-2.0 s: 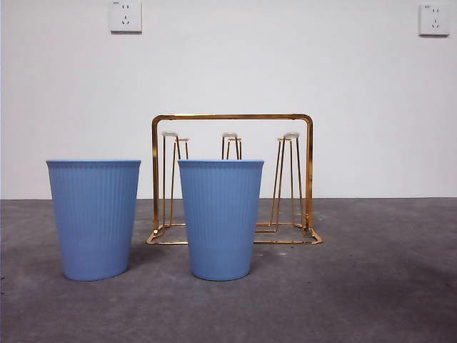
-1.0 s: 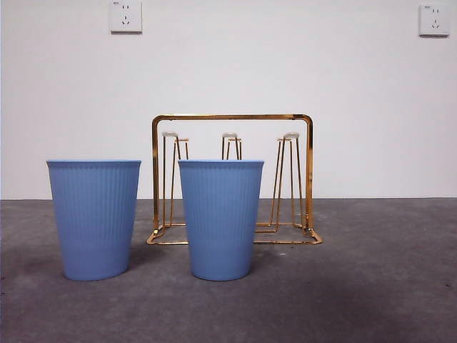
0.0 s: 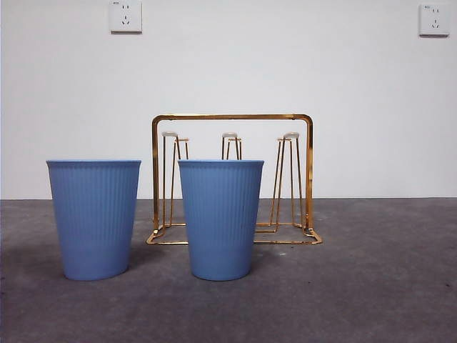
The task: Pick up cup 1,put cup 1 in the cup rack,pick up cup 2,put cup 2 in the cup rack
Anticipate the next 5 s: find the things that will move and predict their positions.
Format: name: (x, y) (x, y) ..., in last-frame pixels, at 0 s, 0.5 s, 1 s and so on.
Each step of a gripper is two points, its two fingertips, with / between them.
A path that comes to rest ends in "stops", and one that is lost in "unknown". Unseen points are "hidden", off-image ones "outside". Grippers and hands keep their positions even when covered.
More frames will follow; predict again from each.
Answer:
blue ribbed cup: (221, 217) (221, 217) (221, 217) (221, 217) (216, 207) (257, 40) hidden hidden hidden hidden hidden
right gripper: outside outside (251, 82)/(318, 119) (238, 179)/(272, 192) (252, 183)/(258, 186) outside outside outside outside outside outside

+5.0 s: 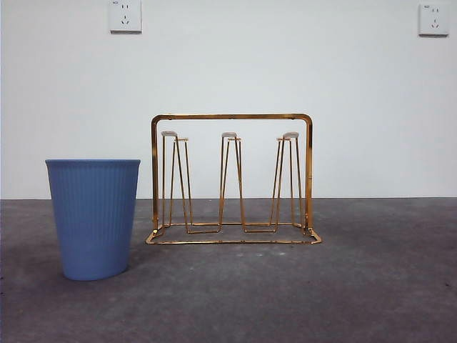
blue ribbed cup: hidden hidden hidden (298, 13) (292, 40) (297, 78) (287, 102) (293, 136) (296, 165) (297, 176) (296, 176)
left gripper: outside outside outside outside (264, 26)/(315, 16) (270, 68)/(320, 62) (262, 91)/(309, 88) (268, 124)/(316, 121) (270, 151)/(318, 148) (271, 160)/(317, 156) (269, 181)/(327, 175)

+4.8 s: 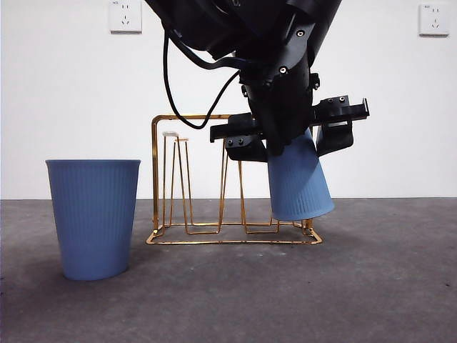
blue ribbed cup: (94, 217) (94, 217) (94, 217) (94, 217) (94, 217) (96, 216) (127, 146) (174, 31) hidden hidden hidden
left gripper: (271, 161)/(317, 156) (267, 205)/(339, 200) (281, 252)/(375, 253) outside outside outside outside outside outside outside outside
right gripper: outside outside outside outside outside (104, 151)/(157, 177) (154, 129)/(166, 135) (203, 23)/(209, 26) outside outside outside

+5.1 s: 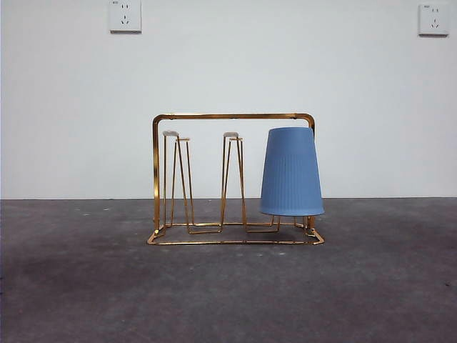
blue ribbed cup: hidden hidden hidden hidden (161, 18) (159, 36) (167, 75) (175, 114) (176, 149) (177, 165) (173, 173)
left gripper: outside outside outside outside outside (131, 37)/(185, 33) (144, 64)/(196, 62) (154, 102)/(203, 103) (156, 137)/(205, 139) (156, 153)/(204, 155) (150, 162)/(200, 165)

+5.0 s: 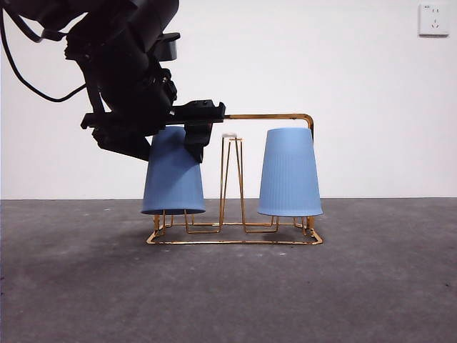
left gripper: (151, 161)/(201, 163) (119, 197)/(184, 203) (75, 160)/(150, 153) outside outside outside outside outside outside outside outside

